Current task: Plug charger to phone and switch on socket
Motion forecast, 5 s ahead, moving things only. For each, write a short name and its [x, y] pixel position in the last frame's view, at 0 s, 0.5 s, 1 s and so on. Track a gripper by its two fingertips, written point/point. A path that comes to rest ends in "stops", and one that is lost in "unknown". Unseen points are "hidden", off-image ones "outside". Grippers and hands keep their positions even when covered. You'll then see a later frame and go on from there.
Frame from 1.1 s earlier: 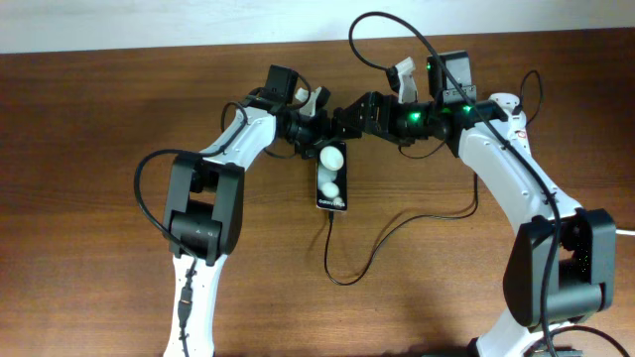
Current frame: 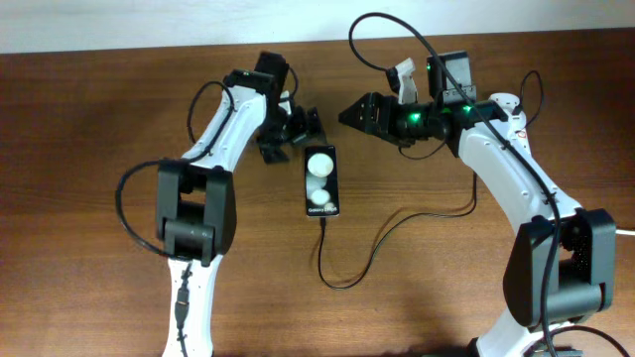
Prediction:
robot's left gripper: [290, 161]/[326, 141] [236, 113]/[286, 110] [235, 113]/[285, 110] [235, 113]/[285, 110] [235, 113]/[285, 110] [235, 113]/[285, 110] [235, 113]/[285, 110] [235, 113]/[285, 110] [235, 113]/[285, 110] [215, 128]/[265, 129] [147, 170]/[206, 165]
robot's right gripper: [342, 117]/[368, 128] [370, 116]/[397, 134] [538, 107]/[574, 133] [491, 114]/[525, 131] [490, 115]/[523, 132] [486, 112]/[517, 130] [490, 126]/[524, 146] [533, 102]/[584, 121] stops

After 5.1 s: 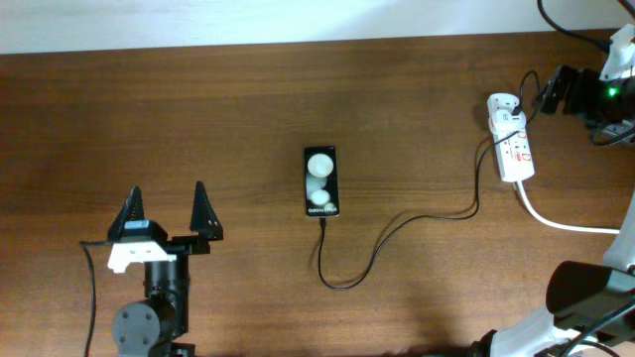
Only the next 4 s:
robot's left gripper: [138, 186]/[197, 181] [152, 224]/[205, 217] [150, 231]/[204, 225] stops
robot's right gripper: [533, 101]/[584, 121] [533, 101]/[584, 121] [533, 102]/[584, 121] [533, 102]/[584, 121] [470, 136]/[516, 141] [458, 187]/[514, 177] [445, 216]/[496, 209] [458, 211]/[509, 214] [458, 211]/[509, 213]

